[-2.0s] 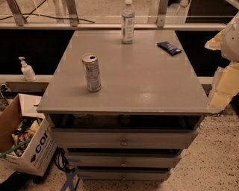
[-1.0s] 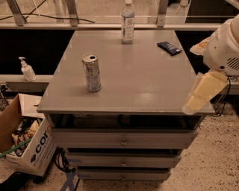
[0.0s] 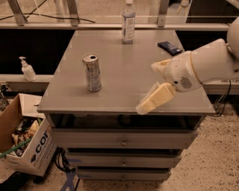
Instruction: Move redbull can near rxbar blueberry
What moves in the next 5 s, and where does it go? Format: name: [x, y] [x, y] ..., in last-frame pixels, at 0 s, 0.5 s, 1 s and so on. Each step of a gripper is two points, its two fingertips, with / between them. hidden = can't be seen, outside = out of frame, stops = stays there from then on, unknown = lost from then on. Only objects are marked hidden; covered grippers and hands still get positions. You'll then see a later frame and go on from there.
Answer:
silver redbull can: [92, 73] [92, 73] [92, 73] [92, 73] [92, 73] [92, 73] [92, 73] [92, 73] [96, 70] [109, 69] [124, 73]
robot gripper: [139, 111]/[152, 66] [128, 105]/[143, 68] [125, 104]/[141, 67] [111, 102]/[129, 66] [97, 100]/[118, 66] [86, 98]/[107, 67] [80, 95]/[99, 71] [84, 87]/[95, 73] [89, 81]/[98, 71] [101, 80]/[111, 71] [117, 84]/[127, 75]

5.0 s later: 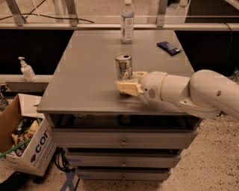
silver redbull can: [124, 73] [145, 78] [167, 78] [181, 74] [185, 70] [183, 66] [183, 59] [183, 47] [183, 42] stops
robot gripper: [117, 84]/[127, 75] [137, 89]/[148, 79] [158, 88]/[170, 79] [170, 83]/[184, 75] [174, 78]/[187, 72] [173, 74]/[186, 68] [174, 66]/[186, 61] [173, 54]/[185, 49] [173, 50]/[185, 45] stops

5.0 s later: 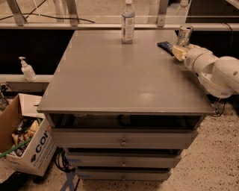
robot gripper: [173, 49]/[185, 45] [174, 51]/[186, 47] [173, 53]/[185, 49] [172, 53]/[184, 49] [172, 53]/[184, 49] [169, 55]/[186, 50] [160, 59]/[192, 53] [160, 59]/[199, 53] [165, 58]/[205, 50] [165, 57]/[204, 48] [165, 56]/[204, 47]

